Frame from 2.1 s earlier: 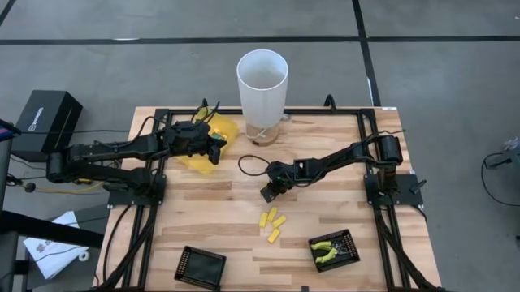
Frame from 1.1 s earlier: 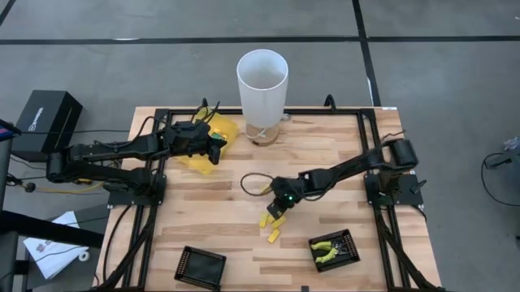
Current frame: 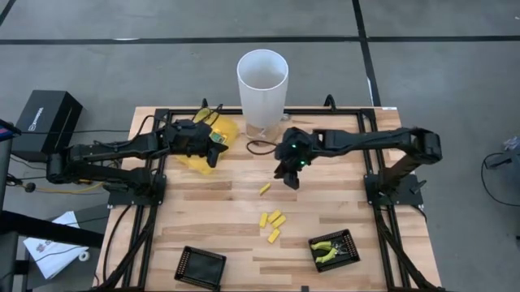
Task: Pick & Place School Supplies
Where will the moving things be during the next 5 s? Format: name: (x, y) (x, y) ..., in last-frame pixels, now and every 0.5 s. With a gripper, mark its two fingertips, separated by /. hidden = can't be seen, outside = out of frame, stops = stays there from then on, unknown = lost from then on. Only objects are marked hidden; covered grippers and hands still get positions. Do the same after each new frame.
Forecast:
robot's left gripper: (228, 148)/(228, 148) (234, 159)/(235, 161) (262, 178)/(265, 186) (262, 181)/(266, 188) (261, 187)/(266, 193) (260, 184)/(265, 190) (260, 180)/(265, 186) (260, 188)/(265, 193) (260, 187)/(265, 193) (264, 190)/(266, 192) (265, 188)/(266, 189)
robot's right gripper: (275, 178)/(275, 174) (270, 165)/(270, 158) (287, 141)/(287, 136) (293, 146)/(293, 140) (292, 146)/(292, 140) (292, 146)/(292, 140) (293, 143)/(294, 138) (293, 144)/(294, 138) (293, 144)/(294, 138) (293, 144)/(294, 139) (289, 138)/(289, 131)

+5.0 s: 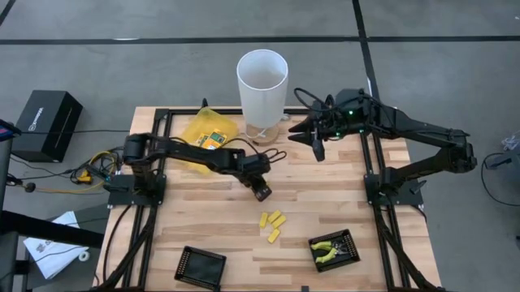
yellow eraser: (266, 186) (230, 221) (204, 253) hidden hidden (209, 273) stops
robot's left gripper: (265, 188)/(266, 189) (227, 210)/(227, 211) (197, 258)/(198, 259) (208, 272)/(209, 273) (203, 271)/(208, 279) (234, 217)/(238, 220) (258, 214)/(263, 215) (262, 220)/(266, 221) stops

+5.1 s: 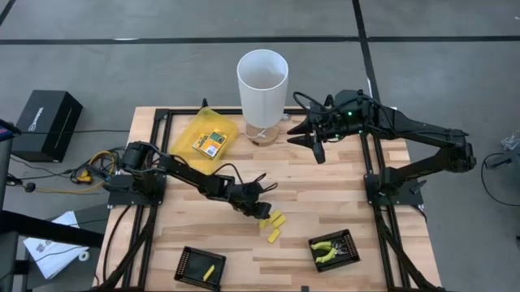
robot's left gripper: (265, 217)/(270, 218) (266, 223)/(271, 225) (267, 217)/(272, 219) (260, 219)/(265, 222) (260, 220)/(265, 222) (258, 222)/(263, 224) (255, 220)/(260, 223) (263, 216)/(268, 218) (262, 218)/(267, 219) (262, 222)/(267, 224) (259, 223)/(264, 225)

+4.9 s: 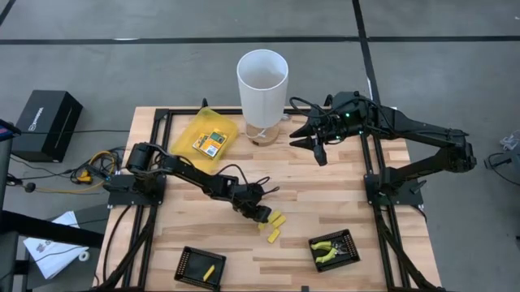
yellow eraser: (263, 224) hidden hidden hidden hidden hidden (228, 235) (206, 259) (206, 262) (206, 265) (206, 268)
robot's left gripper: (260, 223)/(265, 225) (256, 225)/(261, 227) (252, 225)/(257, 227) (251, 224)/(255, 226) (251, 224)/(252, 225) (252, 221)/(252, 221) (220, 240)/(220, 241) (200, 267)/(201, 268) (196, 267)/(202, 272) (241, 199)/(245, 201) (272, 207)/(274, 208)

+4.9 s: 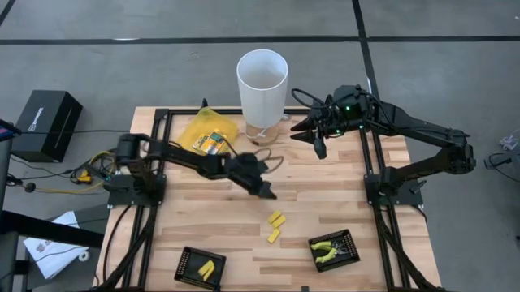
robot's left gripper: (274, 199)/(276, 200) (272, 212)/(275, 214) (276, 215)/(279, 217) (273, 216)/(276, 218) (265, 214)/(268, 217) (266, 215)/(269, 216) (268, 215)/(268, 215) (275, 208)/(278, 210) (273, 213)/(275, 214) stops

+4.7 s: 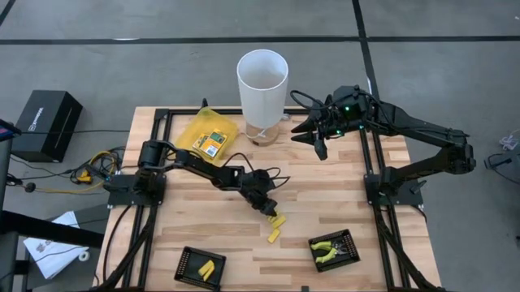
yellow eraser: (275, 217) (274, 216) (273, 215) (272, 213) (270, 212) (270, 211) (270, 213) (269, 214) (271, 213) (269, 213) (266, 211)
robot's left gripper: (274, 215)/(276, 216) (273, 217)/(276, 219) (267, 216)/(270, 217) (267, 216)/(270, 217) (267, 215)/(271, 218) (265, 210)/(268, 212) (269, 210)/(272, 212) (266, 208)/(270, 211) (271, 208)/(275, 211) (268, 212)/(272, 214) (264, 214)/(267, 216)

